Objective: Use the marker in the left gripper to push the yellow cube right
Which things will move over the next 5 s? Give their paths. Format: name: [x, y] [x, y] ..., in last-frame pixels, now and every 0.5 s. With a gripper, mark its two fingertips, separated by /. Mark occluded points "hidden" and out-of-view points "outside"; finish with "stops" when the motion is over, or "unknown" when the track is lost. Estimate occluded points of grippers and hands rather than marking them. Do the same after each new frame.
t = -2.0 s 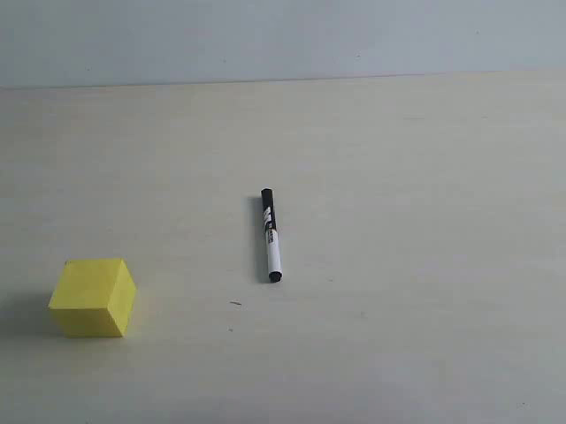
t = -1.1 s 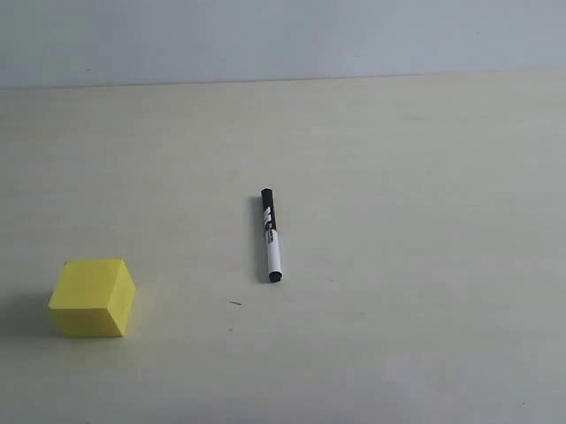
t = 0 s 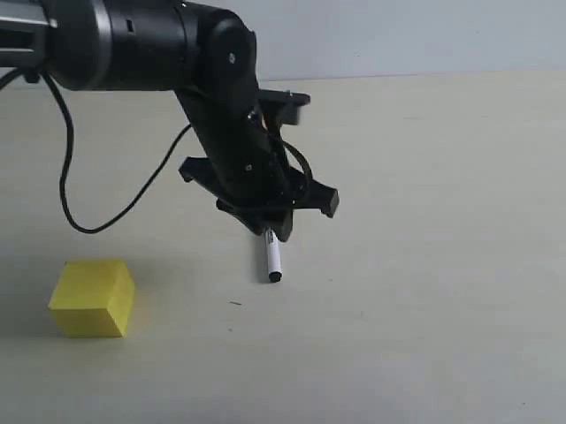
black and white marker: [271, 235] [271, 235] [271, 235] [271, 235] [271, 235] [271, 235] [268, 235] [266, 232] [262, 221] [160, 174] hidden
robot's left gripper: [263, 233]/[290, 241] [267, 240]/[314, 245] [256, 253]/[300, 253] [254, 258]/[296, 257] [251, 256]/[283, 257] [252, 252]/[284, 253] [254, 252]/[283, 254] [254, 256]/[277, 257] [250, 260]/[267, 263] [61, 190]/[82, 201] outside

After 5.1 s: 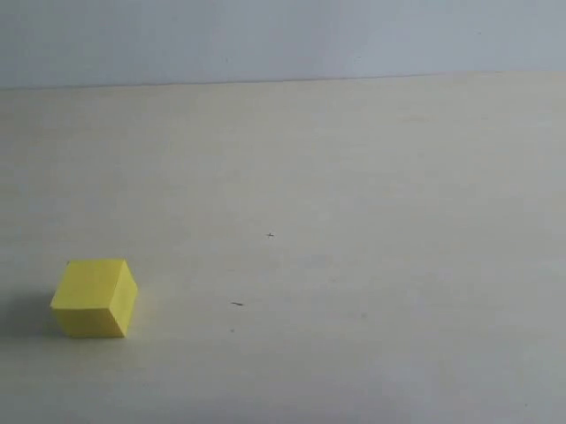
black and white marker: hidden hidden hidden [0, 268] [0, 285] [0, 302] [0, 307] [54, 305] [66, 311] [110, 294] [139, 283]
yellow cube: [93, 298] [93, 298] [93, 298] [93, 298] [93, 298] [93, 298] [93, 298] [166, 289] [181, 288] [206, 287] [246, 284]
robot's left gripper: outside outside outside outside outside outside outside [20, 298]/[12, 317] [2, 308]/outside [69, 301]/[65, 319] [105, 276]/[102, 294]

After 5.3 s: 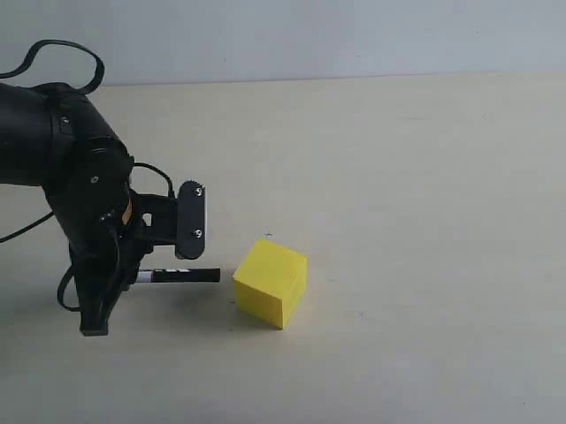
black and white marker: [157, 276] [162, 281] [167, 286] [216, 292] [244, 291] [237, 286] [254, 280] [277, 275] [305, 272] [336, 285] [371, 275]
yellow cube: [271, 283] [278, 283] [286, 284] [323, 282] [357, 279] [374, 277] [405, 272] [439, 265] [452, 264] [468, 264] [479, 262]
robot's left gripper: [122, 275]/[119, 293] [124, 289]/[121, 308] [136, 291]/[134, 311] [147, 296]/[145, 316] [191, 284]/[191, 304] [248, 280]/[249, 300] [199, 288]/[201, 307] [270, 275]/[272, 294] [291, 277]/[293, 295] [326, 286]/[329, 306] [350, 276]/[353, 295]

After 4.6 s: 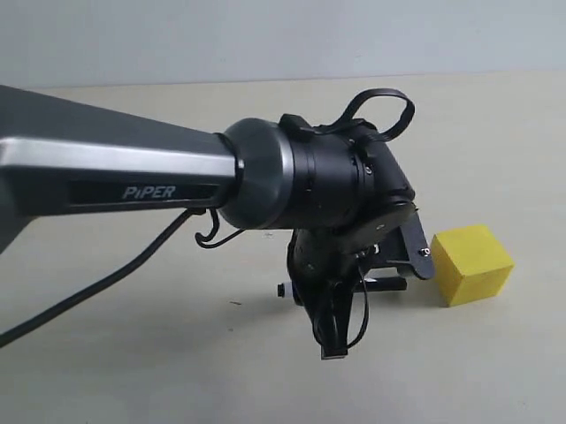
black and white marker: [342, 287] [378, 272] [344, 270] [303, 241] [265, 205] [255, 221] [266, 238] [265, 248] stops
yellow cube: [471, 264] [481, 262] stops
robot's left gripper: [314, 288]/[316, 308] [359, 272]/[362, 291] [314, 283]/[318, 302] [235, 198]/[251, 208] [235, 219]/[254, 222] [249, 258]/[267, 259] [264, 275]/[281, 275] [252, 278]/[287, 279] [242, 234]/[321, 250] [301, 117]/[302, 118] [170, 51]/[171, 51]

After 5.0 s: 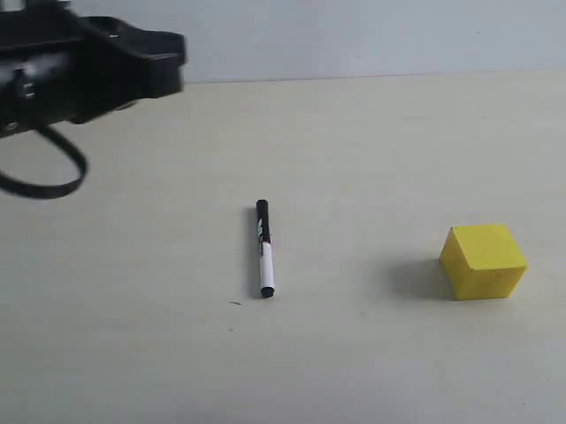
robot's left gripper: [170, 51]/[171, 51] outside outside outside outside outside outside stops

